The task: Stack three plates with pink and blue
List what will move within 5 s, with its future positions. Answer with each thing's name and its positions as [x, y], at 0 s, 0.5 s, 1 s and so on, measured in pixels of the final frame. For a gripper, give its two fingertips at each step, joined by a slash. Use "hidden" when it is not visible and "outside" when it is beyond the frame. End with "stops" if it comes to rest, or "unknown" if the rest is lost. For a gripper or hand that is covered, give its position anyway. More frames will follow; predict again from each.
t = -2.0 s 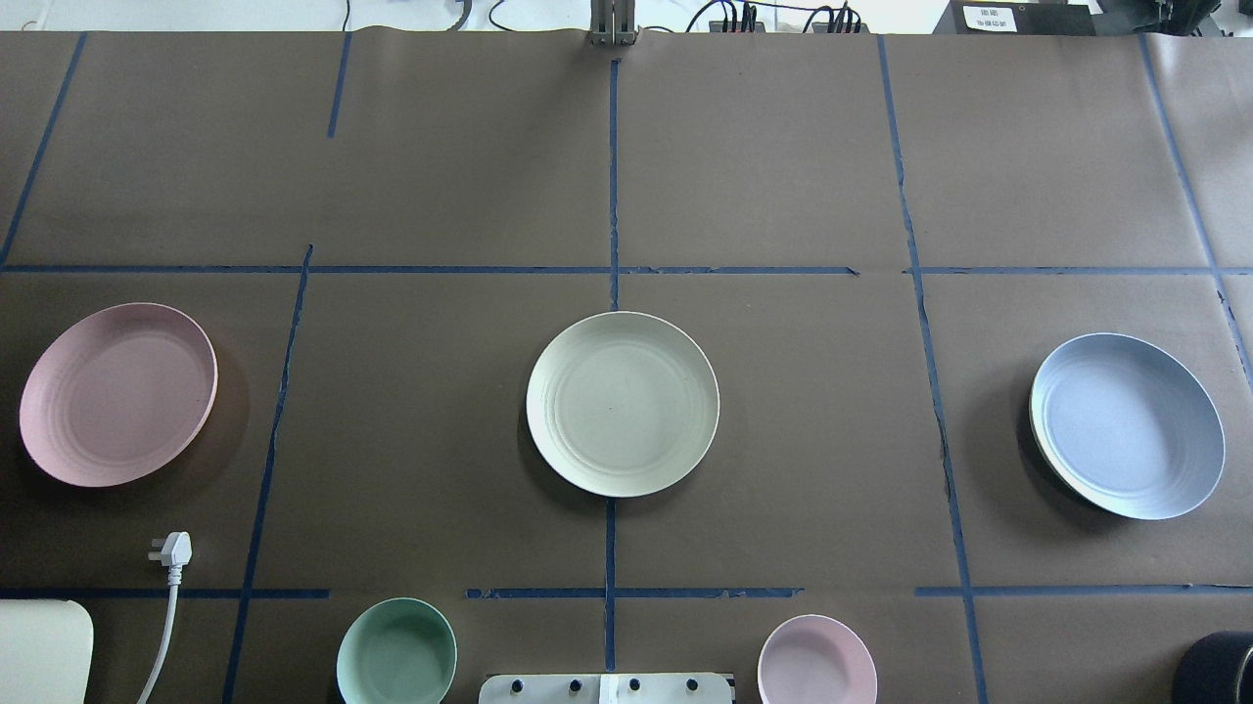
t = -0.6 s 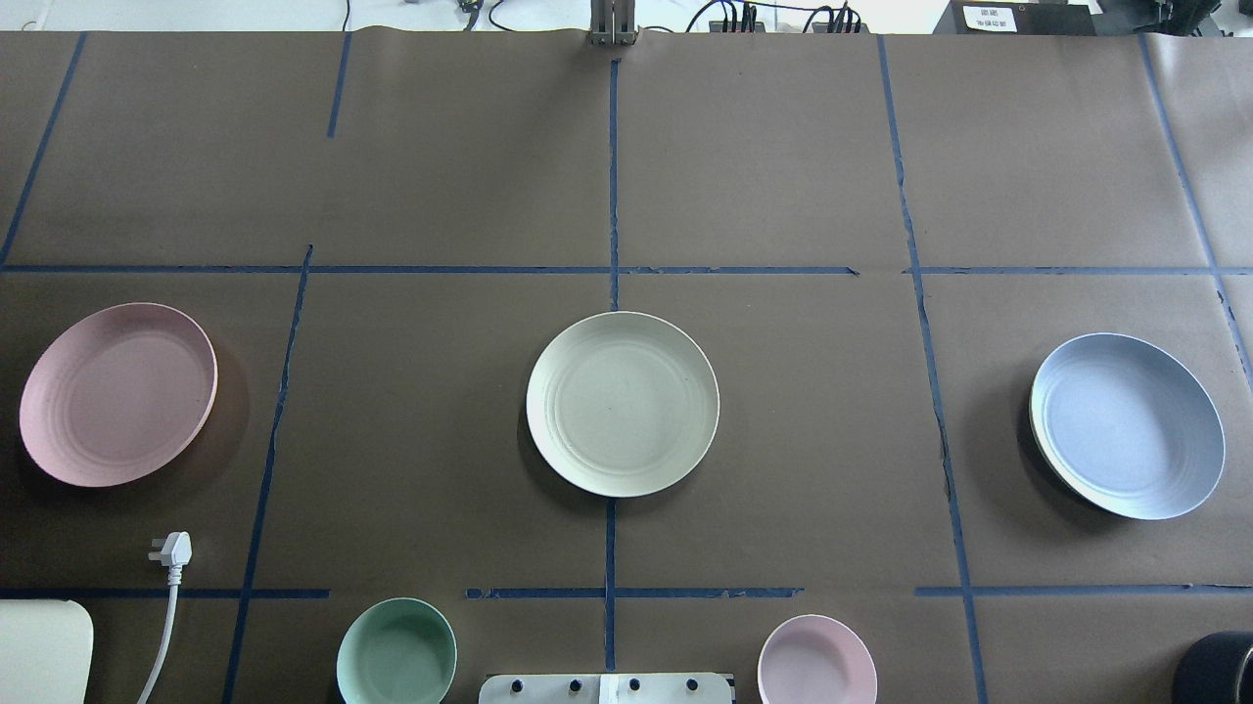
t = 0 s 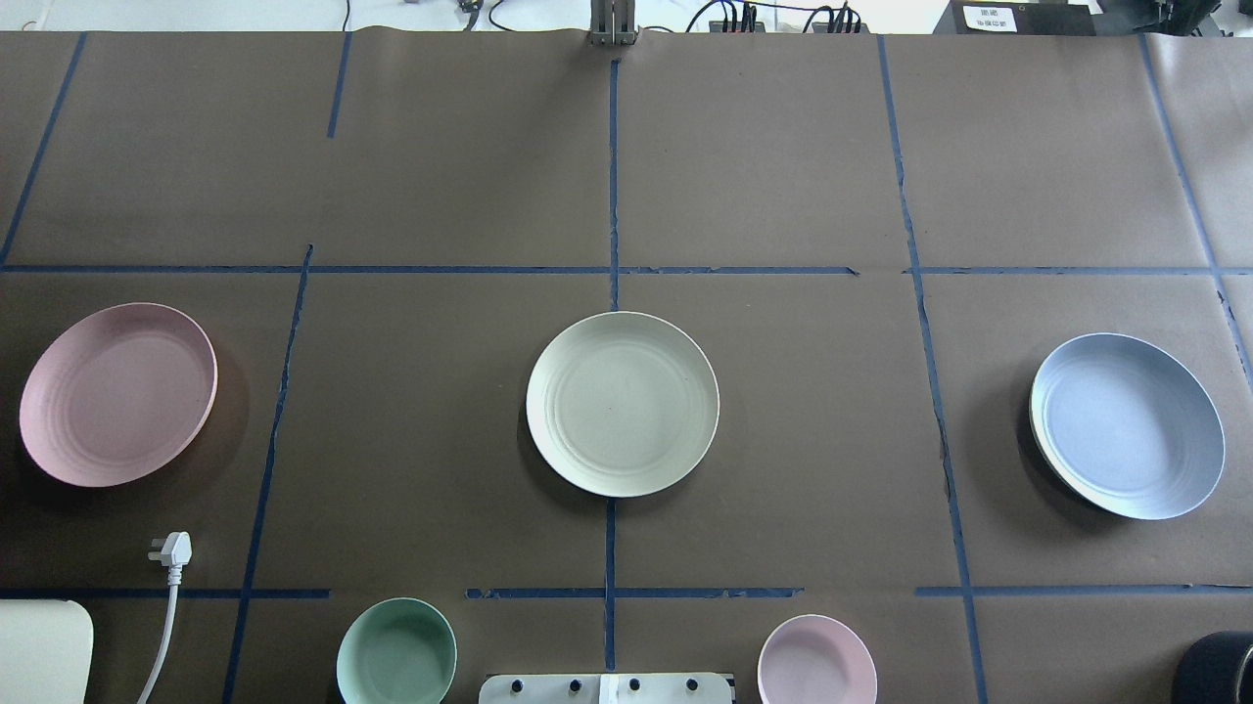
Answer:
pink plate: [118, 393] [118, 393] [118, 393] [269, 382] [474, 366] [609, 382] [632, 398] stops
robot's left gripper: outside outside/[51, 388] [26, 391]/[73, 388] [123, 353]/[126, 353] [354, 318]/[357, 317] [530, 395]/[533, 394] [541, 400]/[544, 400] [524, 393]/[555, 390] [449, 374]/[513, 364] [412, 360]/[477, 346] [407, 358]/[473, 343]
robot's right gripper: outside outside outside outside outside outside outside outside outside [1190, 417]/[1247, 412] [1188, 438]/[1224, 436]

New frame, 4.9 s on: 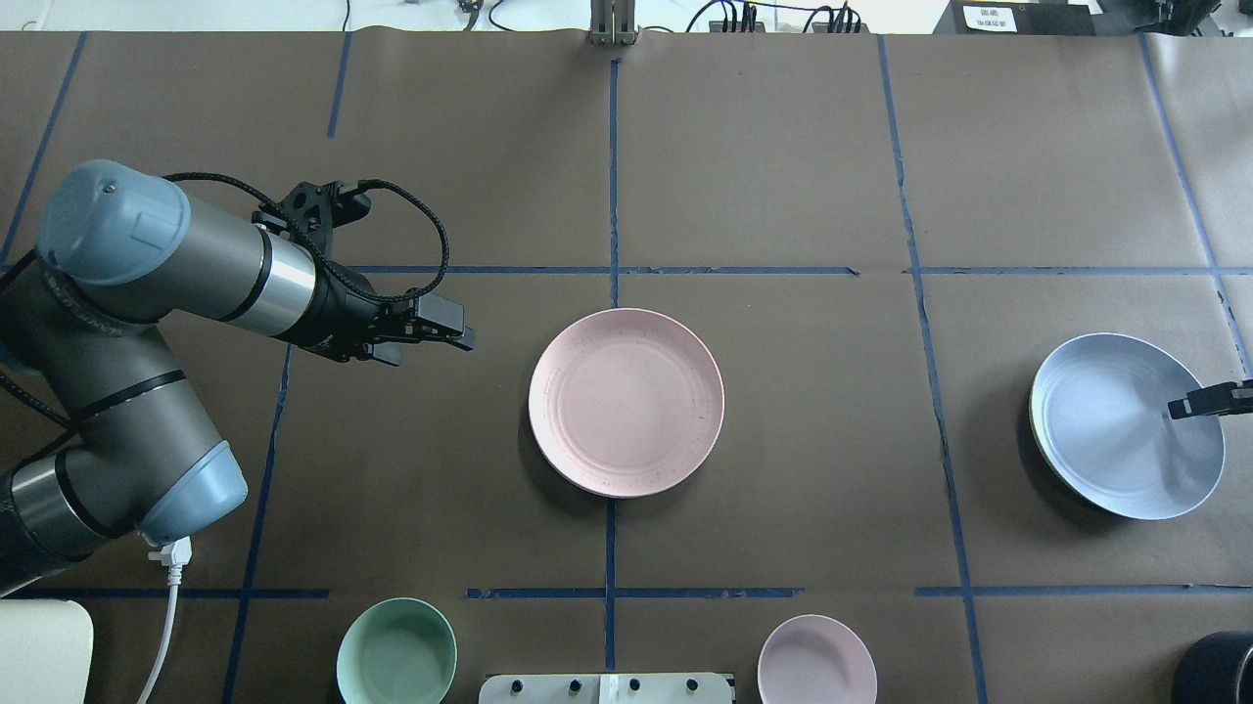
blue plate: [1128, 424] [1091, 421] [918, 332] [702, 334] [661, 355] [643, 377] [626, 399] stops
robot's left gripper: [408, 358]/[473, 344] [401, 359]/[466, 344] [386, 365]/[452, 350] [383, 362]/[449, 347] [383, 360]/[448, 346] [383, 360]/[448, 345] [380, 359]/[445, 344] [310, 338]/[374, 326] [99, 296]/[167, 310] outside outside
robot's right gripper: [1187, 437]/[1230, 435] [1184, 434]/[1188, 434] [1020, 354]/[1023, 354] [800, 356]/[803, 358] [740, 393]/[743, 394] [731, 404]/[735, 405] [721, 396]/[753, 405] [876, 332]/[936, 353] [1131, 308]/[1198, 308] outside outside

